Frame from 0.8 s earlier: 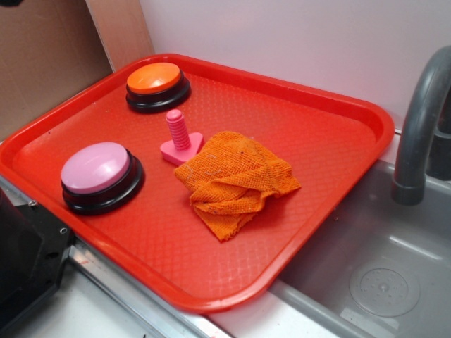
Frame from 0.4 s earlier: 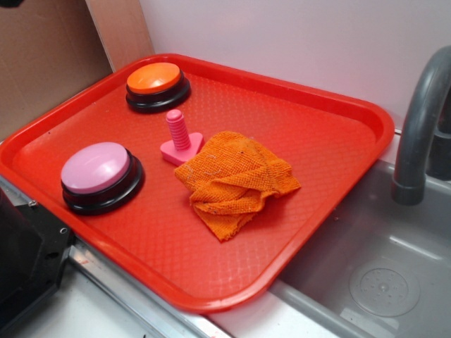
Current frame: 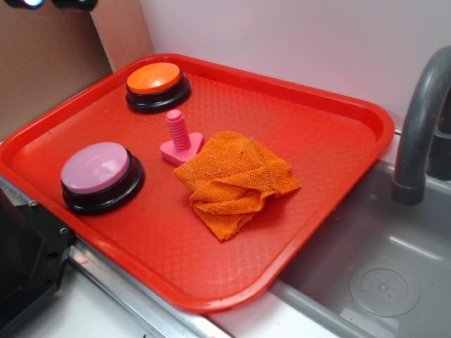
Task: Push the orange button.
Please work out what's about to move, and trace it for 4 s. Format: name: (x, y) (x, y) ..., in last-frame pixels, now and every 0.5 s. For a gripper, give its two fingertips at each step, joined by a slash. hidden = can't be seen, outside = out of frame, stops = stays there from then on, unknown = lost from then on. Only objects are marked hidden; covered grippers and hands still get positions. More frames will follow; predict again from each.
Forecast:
robot's right gripper: (46, 11)/(89, 12) (67, 9)/(114, 5) (75, 20)/(122, 16) (112, 69)/(155, 69) (137, 83)/(176, 85) (140, 82)/(177, 85) (123, 66)/(162, 70) (109, 50)/(149, 52) (115, 42)/(155, 44)

